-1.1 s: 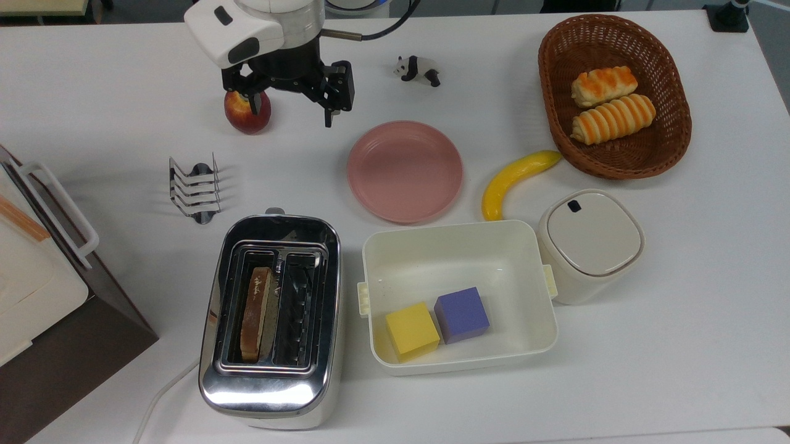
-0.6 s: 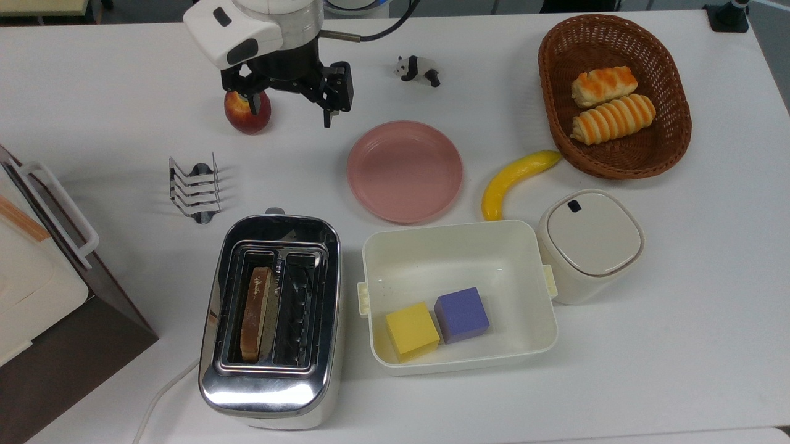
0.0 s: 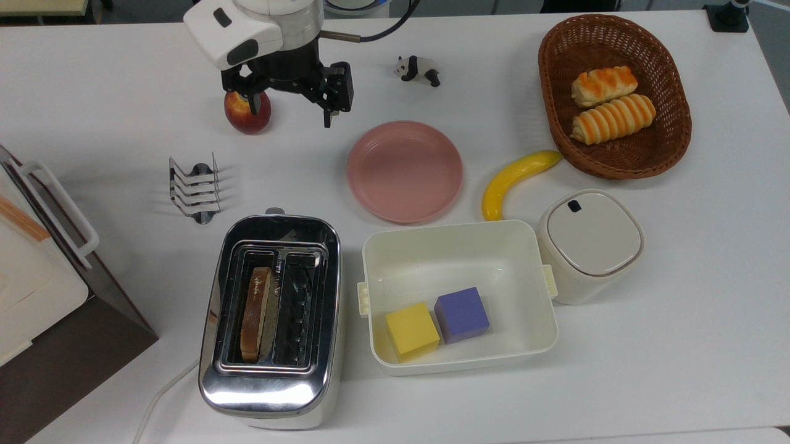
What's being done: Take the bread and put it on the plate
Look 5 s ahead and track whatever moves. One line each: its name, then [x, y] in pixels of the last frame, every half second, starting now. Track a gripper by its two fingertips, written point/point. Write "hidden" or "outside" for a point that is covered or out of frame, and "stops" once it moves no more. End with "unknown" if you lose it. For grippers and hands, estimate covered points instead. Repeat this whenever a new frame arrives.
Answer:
slice of brown bread: [259, 312] [259, 312] [259, 312] [259, 312] [259, 312] [250, 315] [224, 292] [271, 220] [323, 147] [363, 136] [377, 153]
gripper: [259, 111]/[325, 122] [251, 123]/[319, 135] [237, 179]/[310, 191] [245, 259]/[316, 269] [232, 284]/[288, 294] [248, 293]/[257, 295] [220, 252]/[230, 254] [242, 190]/[251, 192] [319, 105]/[327, 104] [362, 122]/[368, 120] [378, 138]/[383, 136]

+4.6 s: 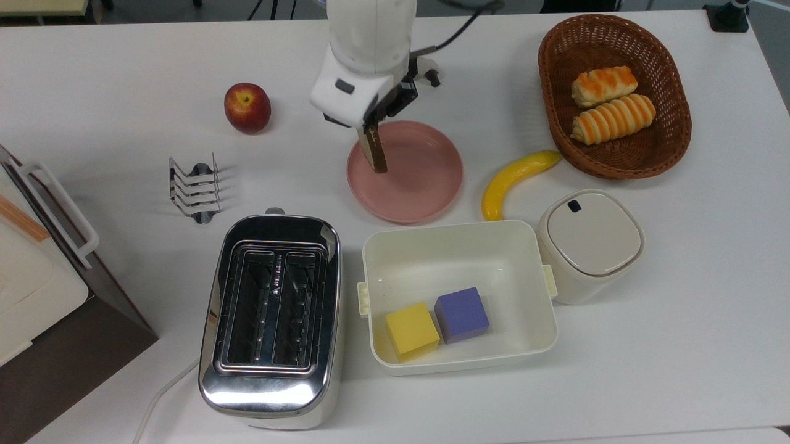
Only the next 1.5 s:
slice of brown bread: [372, 141] [379, 157] [398, 169] [409, 174]
gripper: [367, 128]/[373, 127] [377, 141]/[385, 139] [358, 145]/[412, 138] [353, 132]/[416, 132]

